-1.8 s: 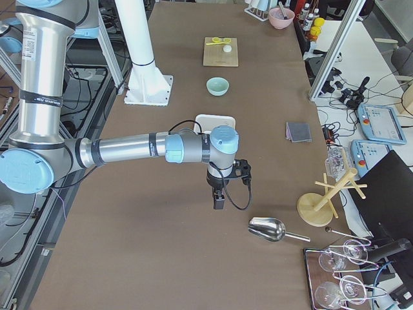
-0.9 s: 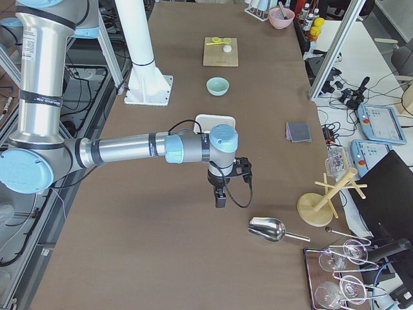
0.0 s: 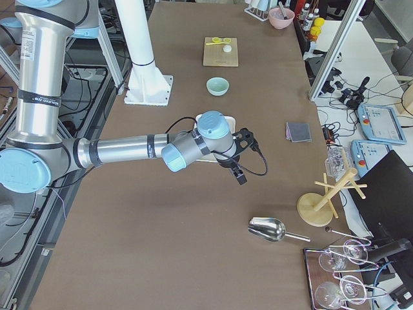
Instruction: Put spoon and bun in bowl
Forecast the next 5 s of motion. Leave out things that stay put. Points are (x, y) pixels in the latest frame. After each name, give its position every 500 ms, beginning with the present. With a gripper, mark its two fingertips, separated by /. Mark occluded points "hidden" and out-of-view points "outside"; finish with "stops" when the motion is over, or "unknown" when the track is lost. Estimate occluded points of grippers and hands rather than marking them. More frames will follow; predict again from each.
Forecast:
white spoon: hidden hidden hidden (216, 132) (216, 132) (216, 132) (216, 132) (216, 132) (216, 130) (216, 117) (217, 104)
robot's left gripper: outside outside outside (242, 2)/(235, 5) stops
robot's right gripper: (231, 163)/(243, 180) (239, 152)/(251, 169) (245, 126)/(254, 142) (237, 121)/(245, 135) (223, 125)/(230, 137) (215, 127)/(221, 138) (215, 129)/(219, 136) (215, 130)/(218, 136) (216, 132)/(218, 136) (218, 129)/(220, 131) (221, 111)/(221, 114)

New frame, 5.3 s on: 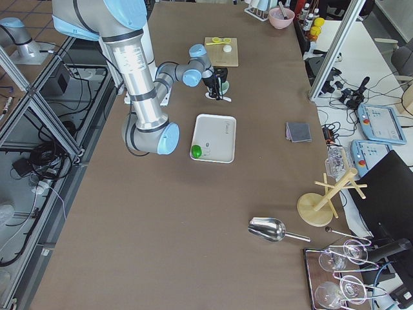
white spoon: (217, 97) (220, 93) (222, 89) (222, 88) (221, 88) (221, 88) (221, 88) (221, 88) hidden hidden hidden
white bun: (227, 48) (227, 48) (227, 48) hidden hidden hidden hidden hidden (225, 65) (222, 74) (219, 82)
robot's left gripper: (241, 3)/(235, 6) (241, 4)/(235, 7) (241, 4)/(235, 7) (239, 10)/(234, 13) (234, 30)/(229, 34) (229, 43)/(225, 48) (228, 47)/(227, 49) (230, 47)/(229, 48) (229, 58)/(229, 59) (224, 72)/(224, 73) (219, 76)/(217, 78)
robot's right gripper: (219, 97)/(218, 99) (220, 83)/(218, 85) (223, 82)/(220, 86) (227, 73)/(223, 83) (236, 81)/(236, 92) (242, 90)/(245, 102) (242, 91)/(246, 103) (242, 93)/(246, 105) (244, 104)/(250, 117) (244, 118)/(252, 132) (242, 126)/(251, 141)

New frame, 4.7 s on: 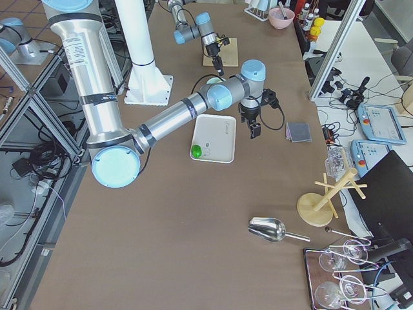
robot's left gripper: (221, 76)/(221, 76) (219, 73)/(215, 76) (226, 61)/(223, 64) (239, 38)/(235, 42) (246, 9)/(240, 14) outside/(234, 1) outside/(226, 2) outside/(225, 0) outside stops
robot's right gripper: (243, 123)/(252, 137) (239, 131)/(248, 147) (232, 152)/(238, 169) (227, 170)/(233, 189) (219, 182)/(224, 202) (216, 186)/(220, 206) (214, 187)/(218, 208) (214, 187)/(218, 208) (215, 186)/(219, 207) (215, 186)/(219, 207) (213, 188)/(216, 209)

